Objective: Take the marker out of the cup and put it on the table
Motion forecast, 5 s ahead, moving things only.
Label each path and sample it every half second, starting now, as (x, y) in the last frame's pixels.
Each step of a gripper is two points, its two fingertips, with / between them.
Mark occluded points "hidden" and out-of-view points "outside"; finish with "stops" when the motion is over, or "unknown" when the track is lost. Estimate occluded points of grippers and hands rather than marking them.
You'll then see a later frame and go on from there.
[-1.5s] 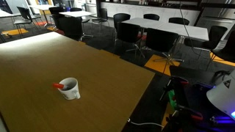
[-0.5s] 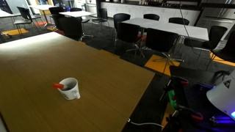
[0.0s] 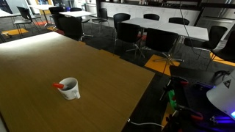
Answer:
gripper: outside (103, 1)/(107, 2) (99, 7)/(103, 10) (94, 15)/(98, 20) (75, 31)/(80, 40) (65, 46)/(69, 56) (63, 60)/(67, 71) (62, 66)/(68, 77) (63, 68)/(69, 78) (64, 74)/(70, 85) (61, 75)/(65, 87)

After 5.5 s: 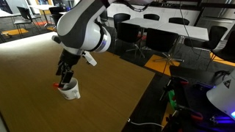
marker with red cap: (64, 87) (64, 87) (62, 85) (60, 83) (58, 80) (62, 70) (78, 63) (97, 65) (107, 72) (113, 77) (111, 83)
gripper: (58, 75)/(61, 86) (57, 80)/(58, 88) (56, 84)/(57, 88) (55, 84)/(56, 86) (49, 76)/(49, 79) (50, 64)/(50, 67) (69, 56)/(69, 59) (92, 60)/(92, 62) (102, 69)/(102, 70) (105, 77)/(105, 78) (103, 78)/(103, 81)

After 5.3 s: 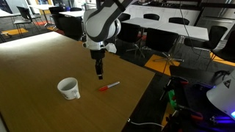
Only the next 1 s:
gripper: (101, 74)/(101, 79) (100, 58)/(98, 65) (101, 52)/(101, 59)

